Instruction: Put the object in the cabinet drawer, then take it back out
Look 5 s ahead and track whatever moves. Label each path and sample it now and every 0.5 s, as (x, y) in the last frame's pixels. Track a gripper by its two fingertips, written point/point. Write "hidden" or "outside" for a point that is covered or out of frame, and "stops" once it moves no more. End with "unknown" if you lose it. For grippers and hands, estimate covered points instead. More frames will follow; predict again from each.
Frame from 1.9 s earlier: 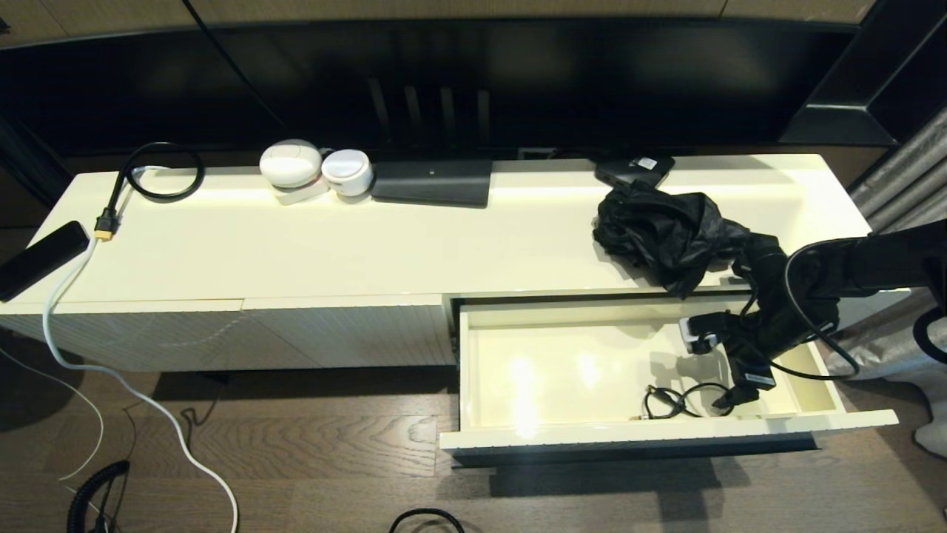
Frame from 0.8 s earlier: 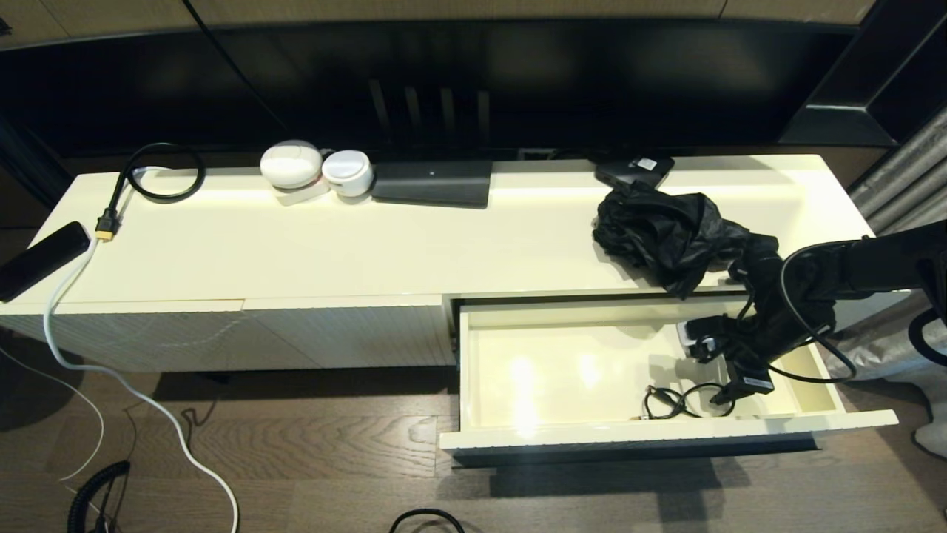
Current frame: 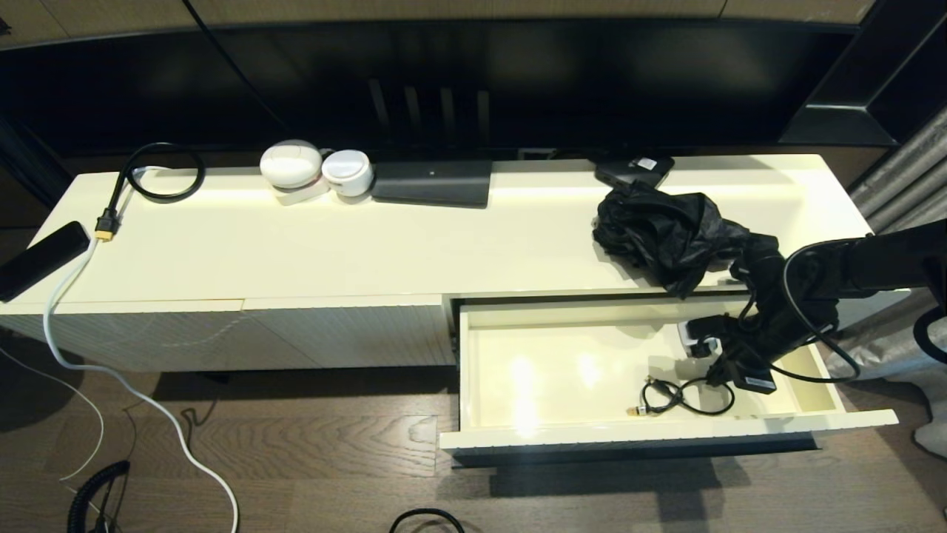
black USB cable: (685, 397) (685, 397) (685, 397) (692, 391) (699, 386) (707, 381) (723, 375) (745, 370) (756, 356) (722, 322) (648, 279)
robot's right gripper: (707, 378)/(707, 377) (708, 380)/(708, 378) (708, 380)/(707, 378) (717, 381)/(716, 380) (724, 375)/(724, 373) (737, 360)/(736, 358) (755, 356)/(754, 353) (786, 351)/(785, 349) (811, 345)/(810, 342) (781, 292)/(781, 289) (700, 244)/(700, 242)

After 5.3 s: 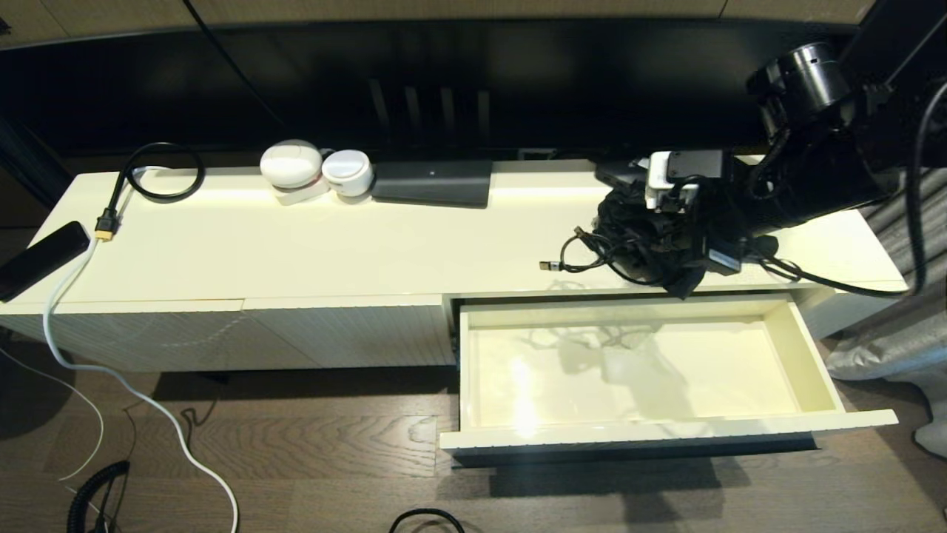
black USB cable: (608, 256) (580, 250) (551, 245) (527, 241) stops
robot's right gripper: (652, 238)/(653, 236) (589, 236)/(590, 234) (570, 227)/(571, 225) (558, 235)/(565, 218) (560, 246)/(579, 201) (635, 339)/(649, 270) (724, 425)/(725, 407) outside outside outside (708, 503)/(708, 501)

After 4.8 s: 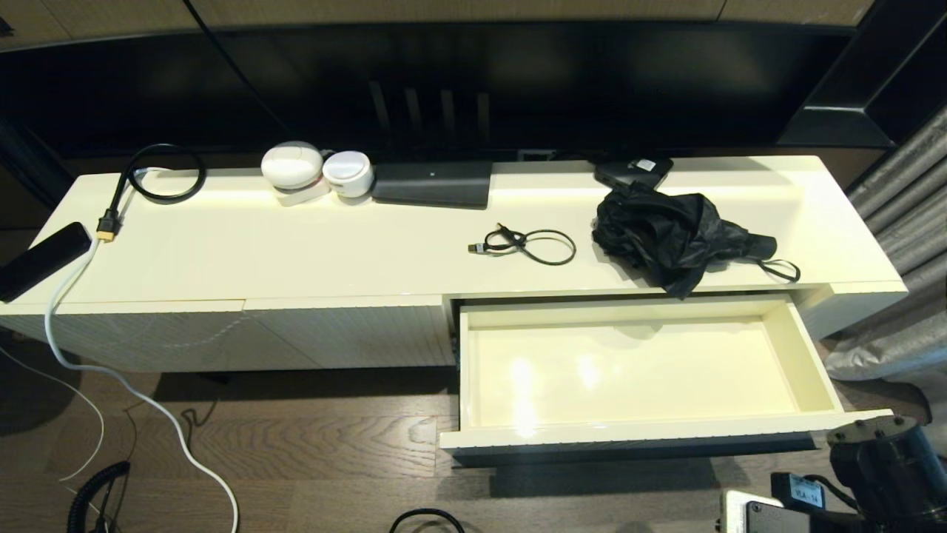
white cabinet drawer with black handle: (648, 379) (648, 379) (648, 379) (646, 368) (639, 343) (635, 325) (630, 309) (624, 294) (621, 286) stops
robot's right gripper: (720, 523)/(720, 520) (696, 479)/(696, 477) (685, 445)/(686, 443) (684, 430)/(684, 428) (670, 395)/(670, 394) (660, 368)/(661, 367) (655, 342)/(656, 341) (648, 322)/(649, 321) (644, 313)/(645, 312) (655, 306)/(656, 305) (717, 317)/(719, 315)

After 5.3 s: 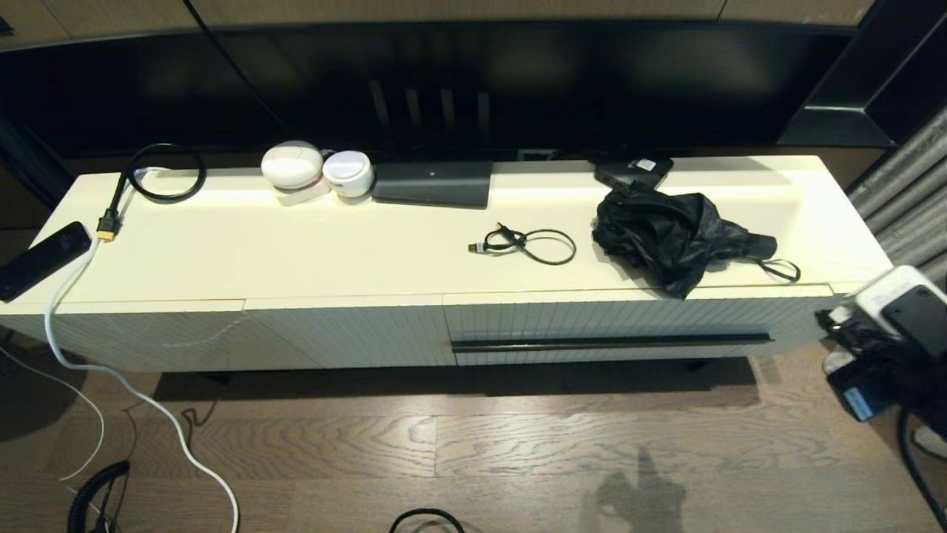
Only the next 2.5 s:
robot's right gripper: (828, 314)/(830, 312) outside stops

